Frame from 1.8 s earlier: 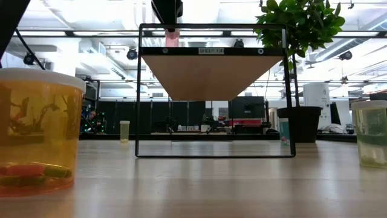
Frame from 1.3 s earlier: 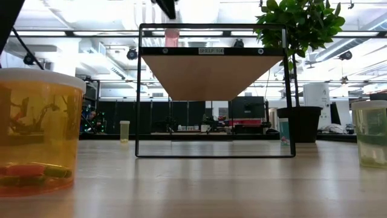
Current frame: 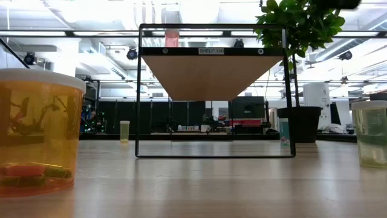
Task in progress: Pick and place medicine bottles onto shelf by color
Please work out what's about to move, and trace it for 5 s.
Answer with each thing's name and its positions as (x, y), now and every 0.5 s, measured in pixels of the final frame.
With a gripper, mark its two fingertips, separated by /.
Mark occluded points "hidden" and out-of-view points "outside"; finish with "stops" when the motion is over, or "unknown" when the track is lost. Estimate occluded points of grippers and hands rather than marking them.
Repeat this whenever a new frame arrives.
teal medicine bottle: (285, 132) (285, 132) (285, 132) (285, 132) (285, 132) (285, 132) (285, 132) (285, 131) (278, 68) (230, 29) (210, 48)
robot's right gripper: (314, 3)/(315, 13) (332, 58)/(336, 64) (338, 96)/(353, 101) (292, 94)/(311, 101) (278, 107)/(296, 113) (276, 120)/(292, 124) (280, 126)/(290, 128) (281, 123)/(289, 124) (272, 60)/(279, 63) (226, 21)/(233, 26) (205, 50)/(212, 52)

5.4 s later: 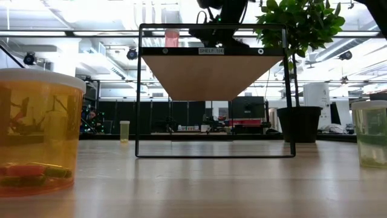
robot's left gripper: outside outside outside outside (152, 14)/(151, 11) (157, 16)/(156, 13) (158, 17)/(159, 14) (159, 19)/(160, 17) (162, 24)/(163, 22) (142, 23)/(140, 20) (133, 66)/(133, 64)
robot's right gripper: (208, 67)/(214, 69) (211, 79)/(218, 80) (207, 75)/(216, 77) (206, 23)/(214, 29) outside outside outside outside outside outside outside

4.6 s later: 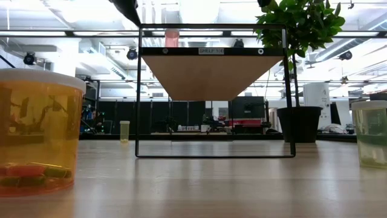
small yellow medicine bottle: (125, 131) (125, 131) (125, 131) (125, 131) (125, 131) (123, 109) (122, 86) (120, 68) hidden hidden hidden
robot's left gripper: (139, 25)/(138, 21) (129, 82)/(130, 81) (122, 112)/(128, 112) (123, 120)/(129, 122) (123, 122)/(127, 123) (123, 122)/(125, 123) (118, 95)/(119, 95) (120, 52)/(121, 51) (142, 30)/(142, 28) (163, 43)/(163, 41) (175, 57)/(176, 55)

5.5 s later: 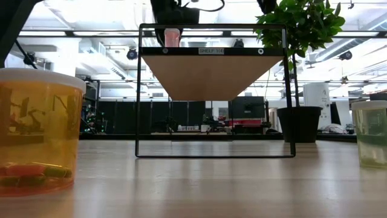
robot's left gripper: (176, 62)/(176, 61) (177, 64)/(178, 63) (173, 53)/(174, 50) (166, 12)/(167, 6) outside outside outside stops
robot's right gripper: outside outside outside outside outside outside outside outside outside (243, 19)/(249, 24) (221, 56)/(225, 58)

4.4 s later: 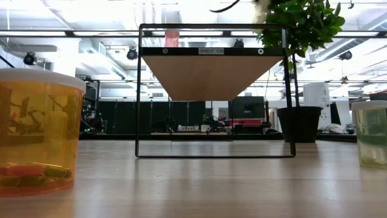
robot's left gripper: outside outside outside outside outside outside outside (76, 31)/(76, 21) (54, 103)/(66, 104) (57, 115)/(72, 115) (56, 119)/(67, 119)
robot's right gripper: (258, 6)/(263, 13) (222, 49)/(226, 52) (222, 68)/(225, 68) (221, 70)/(225, 70) (216, 48)/(222, 50) outside outside outside outside outside outside

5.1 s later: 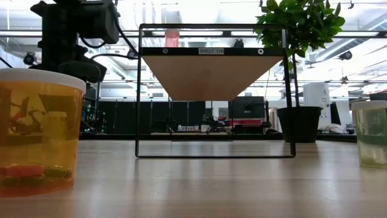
orange medicine bottle: (56, 131) (65, 98) (80, 61) (123, 35) (154, 36) (170, 42) (180, 45) (185, 47) (188, 50) stops
robot's left gripper: (57, 119)/(66, 119) (60, 112)/(68, 111) (81, 53)/(86, 46) (123, 25)/(125, 15) (155, 33)/(157, 27) (172, 34)/(175, 27) (180, 36)/(183, 28) (183, 42)/(187, 35) (185, 42)/(190, 33) (185, 27)/(189, 16) outside

